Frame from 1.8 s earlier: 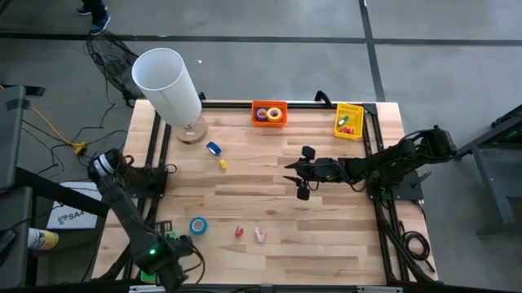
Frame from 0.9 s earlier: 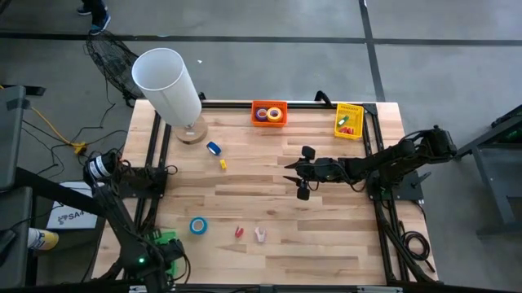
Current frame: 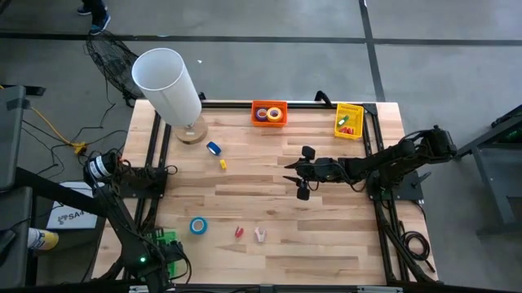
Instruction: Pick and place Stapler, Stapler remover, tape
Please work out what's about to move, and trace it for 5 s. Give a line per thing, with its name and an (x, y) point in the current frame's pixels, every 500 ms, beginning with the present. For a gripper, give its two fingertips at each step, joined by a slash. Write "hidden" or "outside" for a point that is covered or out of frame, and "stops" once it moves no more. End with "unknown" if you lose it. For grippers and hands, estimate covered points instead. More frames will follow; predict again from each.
light blue tape roll: (198, 225) (198, 225) (198, 225) hidden hidden hidden hidden hidden (247, 190) (260, 173) (269, 169)
robot's left gripper: (160, 254)/(160, 265) (159, 237)/(161, 250) (173, 223)/(174, 236) (197, 203)/(198, 215) (200, 204)/(200, 215) (197, 209)/(198, 221) (195, 212)/(196, 221) (204, 217)/(204, 218) (241, 189)/(241, 191) (259, 162)/(259, 164) (269, 160)/(269, 162)

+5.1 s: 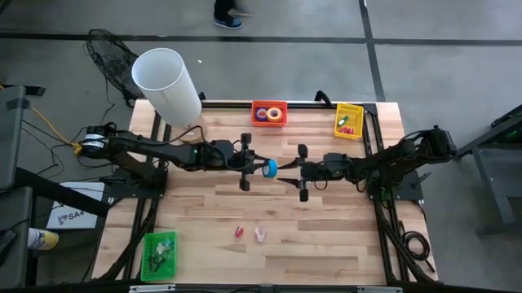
light blue tape roll: (270, 168) (271, 166) (272, 167) (271, 168) (270, 158) (264, 129) (258, 111) (259, 110) hidden hidden hidden
red plastic basket: (269, 113) (269, 113) (269, 113) (269, 113) (269, 113) (269, 113) (269, 113) (272, 114) (278, 114) (282, 114) (284, 114)
yellow tape roll: (275, 114) (275, 114) (275, 114) (275, 114) (275, 114) hidden (275, 114) (277, 114) (283, 114) (289, 114) (290, 114)
robot's left gripper: (270, 159)/(270, 161) (272, 157)/(272, 159) (272, 157)/(272, 159) (271, 159)/(271, 161) (260, 146)/(260, 156) (241, 146)/(241, 156) (232, 153)/(231, 164) (224, 163)/(223, 173) stops
robot's right gripper: (277, 179)/(277, 170) (277, 179)/(276, 170) (266, 182)/(266, 172) (264, 178)/(264, 175) (265, 173)/(265, 171) (259, 135)/(259, 133) (251, 117)/(252, 115) (259, 119)/(260, 118) (267, 120)/(268, 118) (270, 119)/(271, 117) (271, 119)/(274, 115)

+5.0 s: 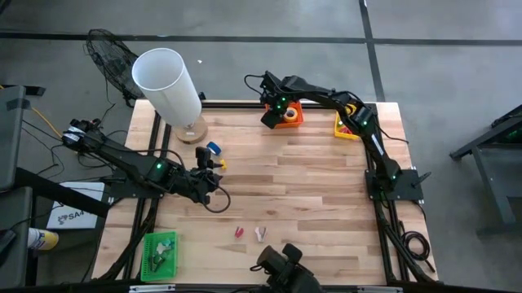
dark blue tape roll: (214, 148) (214, 148) (214, 148) (214, 148) (214, 148) (214, 148) (214, 148) (214, 148) (214, 147) (221, 147) (231, 148)
robot's left gripper: (223, 164)/(223, 174) (222, 164)/(221, 174) (213, 162)/(213, 171) (208, 156)/(207, 164) (209, 155)/(208, 161) (214, 150)/(212, 159) (213, 141)/(209, 153) (217, 135)/(214, 146) (217, 139)/(216, 143) (221, 140)/(221, 142) (231, 138)/(231, 139)
robot's right gripper: (271, 119)/(274, 115) (272, 111)/(277, 105) (277, 122)/(281, 114) (273, 129)/(276, 118) (278, 135)/(281, 124) (283, 137)/(287, 126) (286, 137)/(289, 126) (286, 137)/(290, 126) (287, 138)/(290, 126) (283, 138)/(287, 127) (265, 155)/(268, 145)

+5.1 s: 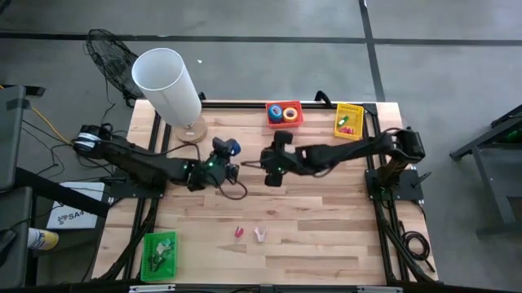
dark blue tape roll: (233, 148) (240, 155) (243, 174) (242, 184) (242, 183) (244, 182) (245, 183) (245, 183) (250, 172) (262, 146) (280, 116)
robot's left gripper: (234, 140)/(234, 141) (240, 144)/(241, 146) (247, 164)/(247, 166) (249, 174)/(249, 176) (250, 177)/(250, 179) (250, 176)/(250, 178) (250, 175)/(250, 177) (250, 174)/(250, 177) (248, 161)/(248, 173) (236, 152)/(236, 164) (231, 154)/(230, 166)
robot's right gripper: (263, 159)/(266, 149) (254, 178)/(254, 168) (247, 191)/(248, 180) (244, 201)/(244, 189) (244, 195)/(244, 184) (245, 192)/(246, 181) (244, 192)/(245, 181) (243, 190)/(243, 187) (245, 184)/(245, 183) (260, 151)/(261, 150) (280, 119)/(280, 118)

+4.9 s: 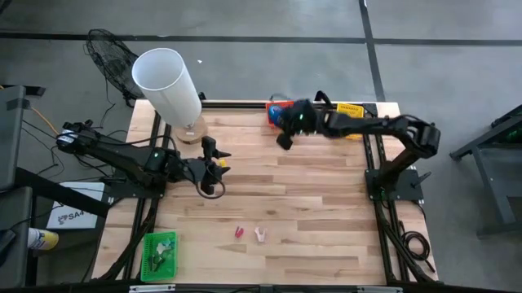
light blue tape roll: (275, 112) (275, 112) (275, 112) (275, 112) (275, 113) (274, 115) (274, 117) (277, 117) hidden hidden (280, 121)
dark blue tape roll: (280, 119) (281, 105) (282, 103) (283, 102) (284, 100) (283, 102) stops
robot's right gripper: (275, 125)/(276, 124) (278, 109)/(279, 108) (282, 103)/(283, 102) (282, 105)/(283, 104) (282, 103)/(283, 103) (282, 103)/(283, 103) (277, 110)/(278, 110) (279, 109)/(281, 108) (280, 109)/(282, 108) (276, 114)/(281, 110) (275, 113)/(282, 108)

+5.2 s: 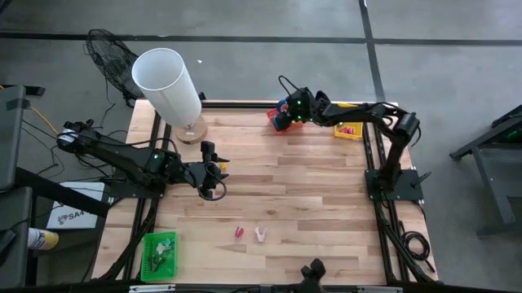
robot's left gripper: (229, 160)/(229, 173) (229, 161)/(228, 173) (225, 161)/(224, 173) (220, 160)/(220, 172) (218, 160)/(219, 171) (218, 159)/(218, 171) (218, 164)/(218, 175) (218, 171)/(216, 182) stops
robot's right gripper: (277, 114)/(285, 109) (279, 111)/(288, 105) (264, 134)/(269, 126) (257, 171)/(260, 159) (268, 177)/(274, 165) (273, 192)/(277, 180) (276, 223)/(272, 210) (270, 235)/(265, 222) (268, 236)/(263, 223) (266, 238)/(260, 226) (266, 238)/(262, 229)

